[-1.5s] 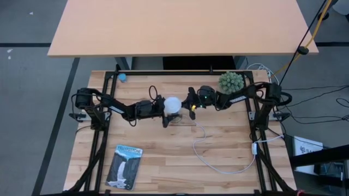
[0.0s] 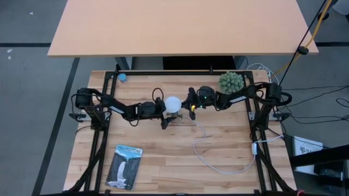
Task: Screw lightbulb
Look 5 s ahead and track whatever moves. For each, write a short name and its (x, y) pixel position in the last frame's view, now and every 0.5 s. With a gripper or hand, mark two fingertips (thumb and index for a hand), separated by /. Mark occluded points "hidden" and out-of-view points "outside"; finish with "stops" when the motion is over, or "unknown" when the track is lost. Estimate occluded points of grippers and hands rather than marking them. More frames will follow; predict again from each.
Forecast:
white lightbulb: (173, 105) (168, 98) (163, 91) (154, 78) (146, 74) stops
human hand: outside outside outside outside outside outside (187, 174)/(177, 173) (179, 177)/(171, 175) (175, 179)/(169, 177) outside outside
robot's left gripper: (173, 106)/(177, 117) (166, 110)/(169, 121) (167, 111)/(169, 120) (167, 111)/(169, 120) (156, 101)/(160, 109) (143, 95)/(149, 100) (143, 95)/(149, 100) (143, 95)/(149, 100) (142, 91)/(148, 96) (138, 71)/(144, 73) (141, 67)/(144, 68)
robot's right gripper: (178, 106)/(178, 105) (178, 105)/(178, 105) (178, 105)/(178, 105) (178, 105)/(178, 105) (177, 106)/(177, 106) (172, 91)/(172, 90) (170, 80)/(171, 74) (151, 68)/(154, 61) (151, 66)/(152, 66) (174, 70)/(174, 70) (177, 82)/(177, 82)

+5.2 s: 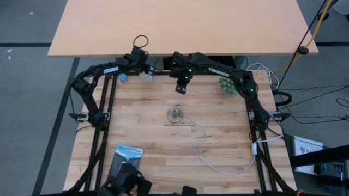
white lightbulb: (147, 75) (160, 99) (165, 109) stops
robot's left gripper: (146, 69)/(149, 70) (161, 77)/(163, 79) (154, 82)/(157, 84) (154, 95)/(156, 97) (154, 95)/(156, 97) (154, 96)/(156, 97) stops
robot's right gripper: (179, 87)/(179, 87) (191, 89)/(191, 89) (189, 94)/(189, 94) (178, 83)/(178, 82) (172, 86)/(172, 86) (171, 92)/(171, 89) (171, 102)/(168, 96) (161, 99)/(160, 92) (156, 96)/(155, 89) stops

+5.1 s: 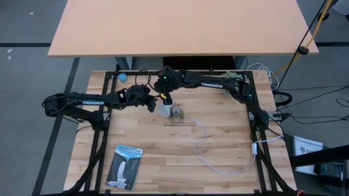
white lightbulb: (165, 109) (165, 109) (165, 109) (162, 110) (158, 111) (158, 111) (161, 114) (161, 115) (161, 115) (162, 117) (160, 120)
round metal lamp socket with white cord: (176, 115) (176, 115) (176, 115) (174, 117) (173, 118) (172, 118) (172, 118) (173, 119) (194, 125) stops
robot's right gripper: (156, 96)/(155, 89) (171, 94)/(170, 87) (175, 102)/(172, 95) (166, 109)/(162, 103) (164, 111)/(161, 105) (164, 106)/(163, 104) (168, 93)/(168, 93) (167, 110)/(166, 110) (182, 114)/(182, 114) (170, 108)/(169, 106) (165, 117)/(161, 111)

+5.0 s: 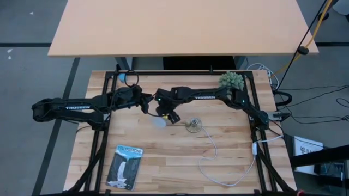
white lightbulb: (160, 120) (151, 118) (145, 116) (144, 116) (140, 112) (138, 108) (138, 108) (140, 108) (146, 109) (174, 103) (200, 100)
robot's left gripper: (151, 95)/(153, 97) (151, 96)/(153, 98) (151, 96)/(153, 98) (152, 95)/(154, 97) (153, 93)/(155, 96) (138, 86)/(141, 88) (128, 94)/(131, 94) (139, 106)/(141, 106) (140, 104)/(143, 104) (142, 98)/(145, 99) (161, 101)/(163, 103)
robot's right gripper: (165, 117)/(161, 111) (155, 120)/(152, 113) (153, 112)/(152, 111) (152, 118)/(152, 113) (147, 117)/(145, 108) (145, 115)/(146, 109) (145, 113)/(146, 107) (148, 115)/(149, 109) (155, 113)/(155, 109) (181, 106)/(181, 101) (195, 107)/(195, 103)

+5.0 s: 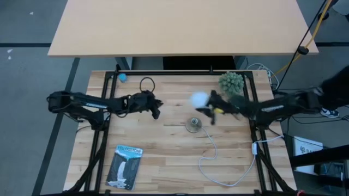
white lightbulb: (200, 100) (207, 102) (200, 105) (200, 105) (199, 108) (197, 111) (196, 112) (194, 113) stops
robot's left gripper: (161, 101)/(163, 103) (181, 105)/(182, 107) (191, 107)/(192, 110) (195, 110)/(195, 114) (194, 110)/(194, 118) (194, 115)/(192, 123) (192, 111)/(189, 118) stops
robot's right gripper: (195, 107)/(195, 103) (202, 111)/(201, 107) (196, 113)/(196, 109) (196, 113)/(196, 109) (196, 117)/(196, 113) (192, 120)/(192, 115) (191, 121)/(192, 116) (193, 121)/(194, 116) (189, 124)/(190, 119) stops

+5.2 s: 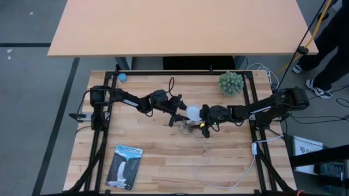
white lightbulb: (194, 113) (194, 113) (193, 113) (191, 113) (190, 114) (191, 113) (191, 114) (189, 115) stops
robot's right gripper: (192, 127)/(192, 121) (192, 126)/(192, 121) (192, 125)/(193, 121) (193, 123)/(194, 119) (193, 119)/(194, 114) stops

